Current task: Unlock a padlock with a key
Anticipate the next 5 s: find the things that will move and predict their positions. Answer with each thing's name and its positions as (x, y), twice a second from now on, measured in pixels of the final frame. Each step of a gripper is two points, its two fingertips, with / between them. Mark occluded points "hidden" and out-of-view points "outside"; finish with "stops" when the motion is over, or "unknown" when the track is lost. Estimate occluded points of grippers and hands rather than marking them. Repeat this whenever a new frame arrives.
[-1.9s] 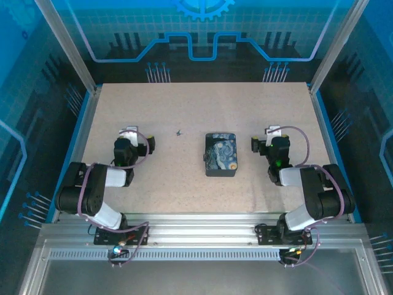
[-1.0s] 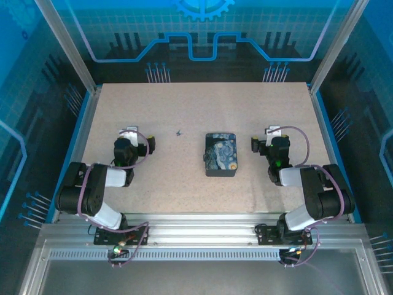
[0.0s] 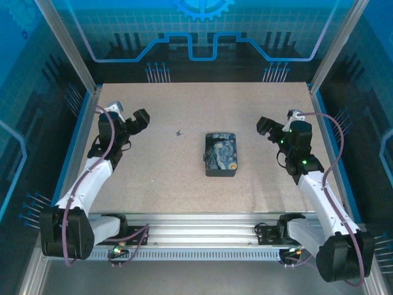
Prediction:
Starry Night tin box: (220, 155) (220, 155) (220, 155) (217, 156) (213, 157) (213, 158) (210, 163) (208, 157) (212, 149) (214, 144) (214, 142)
small blue padlock: (204, 157) (204, 158) (203, 158) (201, 160) (197, 163) (198, 164) (198, 174) (206, 173) (214, 164) (214, 159) (213, 157)
robot's left gripper: (122, 121)/(141, 112) (167, 147)/(183, 143) (167, 158)/(183, 155) (168, 153)/(185, 149) (185, 128)/(202, 125) (197, 135)/(212, 131) (191, 147)/(205, 144) (186, 155)/(198, 151) (191, 151)/(200, 147) (193, 142)/(203, 139) (192, 142)/(203, 139)
robot's right gripper: (265, 118)/(283, 128) (242, 131)/(260, 140) (221, 132)/(238, 138) (209, 134)/(227, 138) (226, 152)/(244, 159) (221, 168)/(238, 177) (217, 166)/(232, 174) (219, 150)/(230, 157) (221, 138)/(232, 144) (225, 135)/(235, 141) (223, 134)/(234, 140)

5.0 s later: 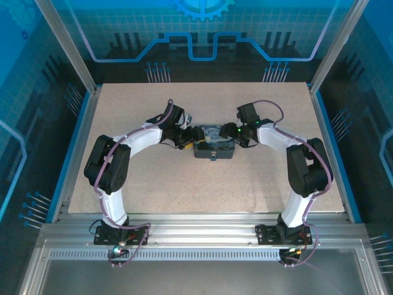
small silver keys on a ring: hidden hidden hidden (179, 133) (179, 133) (179, 133) (178, 133) (178, 133) (178, 129) (186, 124) (192, 137)
robot's left gripper: (192, 142)/(203, 139) (190, 143)/(205, 138) (183, 140)/(198, 135) (171, 132)/(185, 128) (172, 131)/(182, 129) (172, 133)/(180, 132) (172, 133)/(178, 132) (173, 134)/(175, 134) (172, 132)/(172, 132) (182, 124)/(182, 124) (188, 139)/(188, 139)
robot's right gripper: (223, 134)/(234, 140) (221, 134)/(234, 141) (224, 133)/(239, 140) (217, 140)/(234, 143) (210, 158)/(227, 157) (211, 158)/(228, 157) (211, 158)/(228, 157) (212, 158)/(229, 158) (214, 161)/(231, 161) (215, 154)/(229, 155) (211, 142)/(220, 144)

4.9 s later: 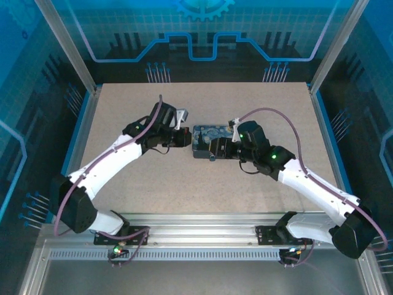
small silver keys on a ring: (192, 136) (195, 137) (196, 139) (197, 140) (196, 156) (191, 158) (190, 157) hidden hidden hidden (190, 153)
robot's left gripper: (188, 137)/(188, 137) (192, 137)/(192, 137) (195, 135)/(195, 135) (196, 136)/(196, 136) (191, 136)/(197, 135) (176, 132)/(183, 129) (174, 155)/(183, 151) (181, 159)/(189, 156) (181, 157)/(189, 155) (184, 157)/(188, 156) (184, 156)/(184, 156)
robot's right gripper: (213, 143)/(222, 145) (203, 139)/(210, 140) (201, 135)/(206, 137) (202, 132)/(205, 133) (204, 130)/(204, 131) (214, 133)/(214, 133) (213, 151)/(219, 152) (221, 156)/(228, 157) (224, 158)/(231, 159) (227, 158)/(234, 160) (229, 158)/(235, 160)

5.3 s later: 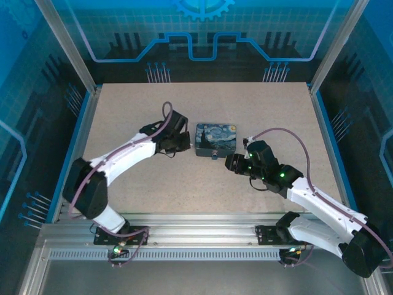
small silver keys on a ring: (192, 145) (196, 139) (204, 143) (206, 143) (210, 143) (210, 145) (211, 147) (212, 147) (214, 146) (214, 144) (213, 142)
robot's left gripper: (183, 142)/(183, 142) (192, 133)/(192, 133) (202, 138)/(202, 138) (203, 136)/(203, 136) (209, 135)/(209, 135) (210, 141)/(210, 141) (211, 142)/(211, 142) (211, 143)/(211, 143) (211, 145)/(211, 145) (211, 146)/(211, 146) (204, 141)/(210, 139)
robot's right gripper: (228, 158)/(235, 161) (211, 148)/(216, 149) (209, 138)/(212, 138) (211, 135)/(214, 136) (214, 144)/(220, 141) (210, 145)/(216, 139) (208, 149)/(212, 144) (212, 148)/(214, 145) (214, 148)/(217, 145) (214, 148)/(215, 146) (215, 142)/(215, 142)

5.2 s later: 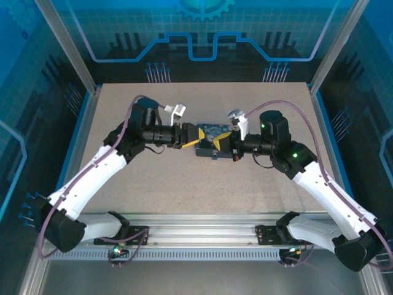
small silver keys on a ring: (213, 141) (212, 135) (211, 129) (210, 126) (209, 130) (209, 133) (205, 143) (200, 156) (198, 158) (200, 159) (202, 158)
robot's left gripper: (197, 136)/(203, 133) (200, 130)/(202, 127) (204, 129)/(205, 126) (205, 129)/(206, 127) (205, 128)/(206, 127) (206, 130)/(206, 130) (197, 139)/(197, 139) (191, 157)/(191, 157) (191, 158)/(191, 158) (193, 158)/(193, 158) (196, 157)/(196, 157)
robot's right gripper: (216, 139)/(216, 139) (211, 135)/(212, 135) (215, 126)/(215, 126) (212, 126)/(212, 126) (212, 128)/(212, 128) (213, 133)/(215, 133) (228, 143)/(235, 144) (207, 153)/(214, 152) (198, 157)/(205, 155) (206, 152)/(213, 151) (206, 153)/(210, 151)

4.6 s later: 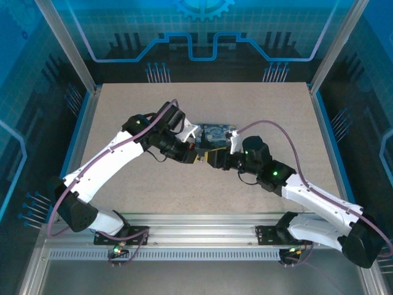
small silver keys on a ring: (200, 159) (202, 158) (203, 157) (204, 157) (205, 153) (207, 141) (206, 134) (203, 131) (201, 128) (201, 126) (196, 130)
robot's left gripper: (193, 158)/(193, 158) (196, 156)/(196, 156) (199, 155)/(199, 155) (200, 155)/(200, 155) (199, 155)/(199, 155) (179, 136)/(188, 135) (184, 122)/(191, 115) (198, 123)/(201, 116) (200, 119)/(201, 117) (201, 118)/(201, 118) (194, 119)/(194, 119)
robot's right gripper: (207, 152)/(213, 151) (207, 153)/(210, 152) (206, 154)/(209, 152) (207, 153)/(209, 151) (208, 153)/(208, 153) (213, 139)/(213, 139) (207, 129)/(208, 129) (201, 128)/(201, 127) (203, 129)/(203, 129) (204, 136)/(210, 130) (221, 132)/(232, 128)

